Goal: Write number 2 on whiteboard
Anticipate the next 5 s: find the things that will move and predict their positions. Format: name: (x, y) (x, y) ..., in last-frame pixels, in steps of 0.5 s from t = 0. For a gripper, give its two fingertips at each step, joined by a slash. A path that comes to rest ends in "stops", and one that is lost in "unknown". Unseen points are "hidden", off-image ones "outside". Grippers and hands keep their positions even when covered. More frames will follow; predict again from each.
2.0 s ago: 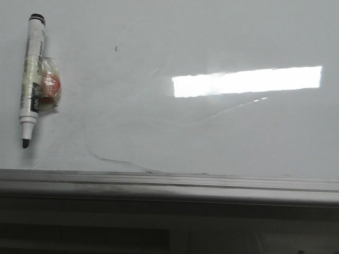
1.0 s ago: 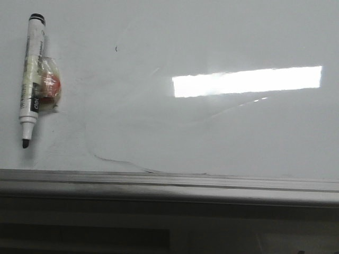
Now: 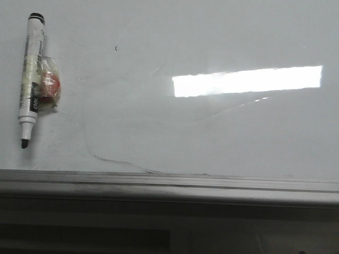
white marker with taped red magnet: (33, 80) (33, 80) (33, 80) (33, 80) (33, 80) (37, 80) (47, 80) (48, 48) (67, 47) (71, 49) (68, 50)
left gripper: outside outside outside outside (29, 96)/(8, 95) (45, 106)/(24, 103) (52, 124)/(37, 114) (47, 103)/(32, 84) (54, 113)/(41, 83) (57, 116)/(43, 85) (56, 119)/(42, 86)
right gripper: outside outside outside outside outside outside outside outside (150, 29)/(207, 26) (33, 17)/(115, 8) (58, 12)/(98, 4)

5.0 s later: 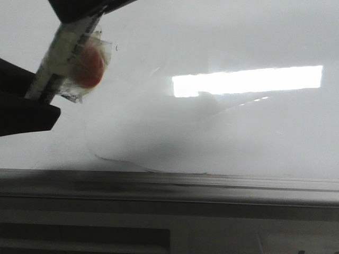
white marker with taped red magnet: (68, 50) (64, 0) (100, 0) (137, 0) (194, 0) (139, 60) (220, 66) (226, 64) (158, 43) (90, 22) (68, 30)
left gripper: (56, 119)/(42, 86) outside outside outside outside outside outside outside outside (83, 74)/(69, 50) (69, 77)/(53, 61)
right gripper: (58, 12)/(98, 4) outside outside outside outside (135, 31)/(160, 28) (221, 35)/(247, 33) (247, 35)/(273, 33) outside outside outside

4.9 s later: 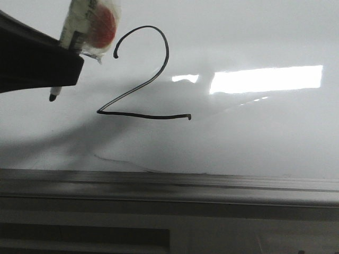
white marker with taped red magnet: (82, 21) (14, 67) (33, 63) stops
left gripper: (80, 71)/(65, 53) (24, 101)/(8, 93) (33, 77)/(10, 93) (17, 41)/(2, 66) outside outside outside outside outside outside outside

